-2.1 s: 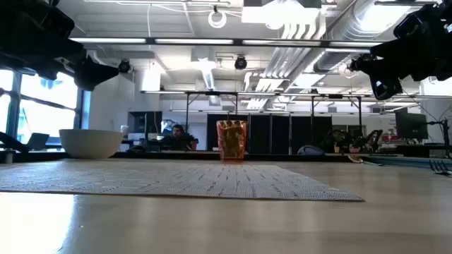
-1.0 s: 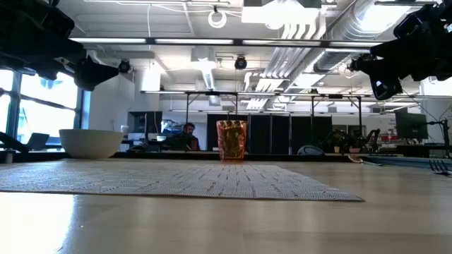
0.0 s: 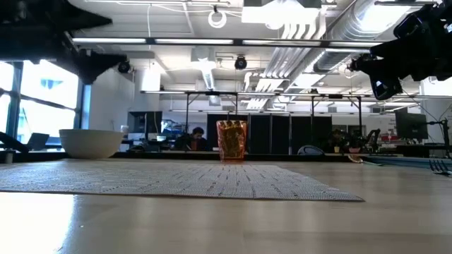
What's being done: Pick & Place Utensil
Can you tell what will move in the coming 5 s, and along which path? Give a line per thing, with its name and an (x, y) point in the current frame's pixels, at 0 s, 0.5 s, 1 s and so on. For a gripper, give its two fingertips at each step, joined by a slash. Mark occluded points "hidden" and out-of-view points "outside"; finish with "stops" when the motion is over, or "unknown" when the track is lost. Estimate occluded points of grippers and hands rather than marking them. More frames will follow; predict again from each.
robot's left gripper: (127, 62)/(116, 29) (131, 85)/(143, 67) (131, 76)/(149, 67) (107, 70)/(125, 69) (94, 100)/(115, 101) (90, 125)/(107, 134) (97, 131)/(108, 137) (99, 133)/(107, 137) (99, 133)/(105, 137) (102, 135)/(103, 135) (113, 123)/(113, 123)

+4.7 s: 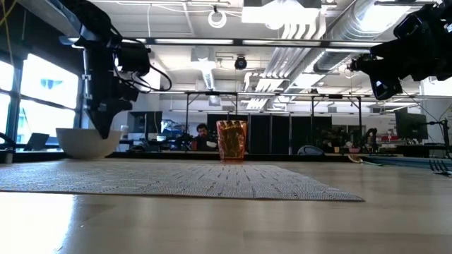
white bowl: (88, 143) (105, 140) (122, 137) (132, 134) (128, 136) (120, 139) stops
robot's left gripper: (104, 135)/(105, 135) (123, 113)/(123, 113) (113, 104)/(113, 104) (115, 117)/(115, 116) (111, 116)/(110, 116) (103, 123)/(102, 122) (110, 118)/(94, 115) (177, 68)/(181, 69) (215, 76)/(234, 71) (222, 112)/(245, 113) (237, 100)/(250, 95)

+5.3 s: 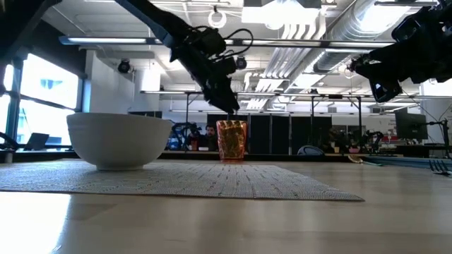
orange translucent cup: (232, 140) (232, 140) (232, 140) (232, 140) (230, 140) (222, 139) (208, 134) (195, 137) stops
robot's left gripper: (233, 113)/(238, 109) (236, 102)/(238, 99) (231, 116)/(230, 115) (228, 123)/(228, 124) (226, 125)/(225, 126) (218, 128)/(218, 128) (206, 119)/(206, 119) (194, 123)/(194, 122) (195, 127)/(195, 126) (200, 115)/(201, 113) (179, 95)/(182, 91)

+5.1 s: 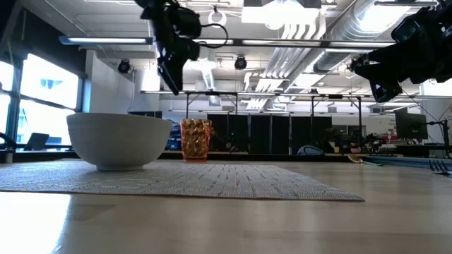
orange translucent cup: (196, 140) (196, 140) (196, 140) (196, 140) (196, 140) (196, 140) (196, 140) (199, 140) (208, 140) (214, 140) (216, 140)
robot's left gripper: (175, 95)/(179, 91) (158, 122)/(164, 118) (164, 121)/(174, 119) (166, 133)/(176, 129) (166, 126)/(178, 124) (171, 142)/(183, 138) (180, 139)/(192, 139) (190, 143)/(202, 143) (202, 138)/(215, 138) (208, 139)/(220, 139) (208, 138)/(220, 138)

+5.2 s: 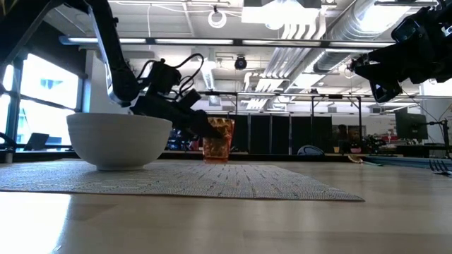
orange translucent cup: (218, 140) (222, 135) (236, 129) (250, 123) (252, 130) (252, 137) stops
robot's left gripper: (210, 137)/(221, 137) (216, 133)/(225, 132) (230, 125)/(231, 120) (244, 120)/(245, 115) (249, 132)/(251, 128) (243, 141)/(244, 136) (225, 137)/(227, 135) (197, 113)/(203, 112) (197, 107)/(202, 103) (189, 89)/(193, 80) (179, 89)/(186, 79)
robot's right gripper: (366, 57)/(355, 70) (366, 57)/(355, 70) (366, 57)/(355, 70) (366, 57)/(355, 70) (366, 57)/(355, 70) (366, 57)/(355, 70) (366, 57)/(355, 70) (366, 57)/(355, 69) (366, 57)/(355, 70) (366, 57)/(355, 69) (359, 12)/(351, 27)

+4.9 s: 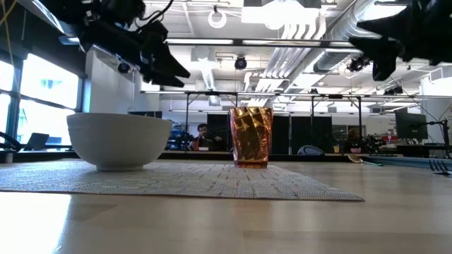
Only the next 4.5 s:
robot's left gripper: (184, 86)/(189, 77) (172, 92)/(181, 84) (172, 92)/(182, 84) (172, 92)/(182, 84) (172, 92)/(182, 84) (172, 92)/(181, 84) (172, 93)/(181, 85) (170, 96)/(179, 88) stops
robot's right gripper: (356, 23)/(349, 36) (348, 36)/(349, 45) (322, 59)/(328, 65) (330, 103)/(340, 104) (347, 137)/(365, 134) (348, 150)/(367, 150) (353, 162)/(372, 161) (350, 163)/(369, 163) (356, 154)/(376, 153) (355, 165)/(375, 164)

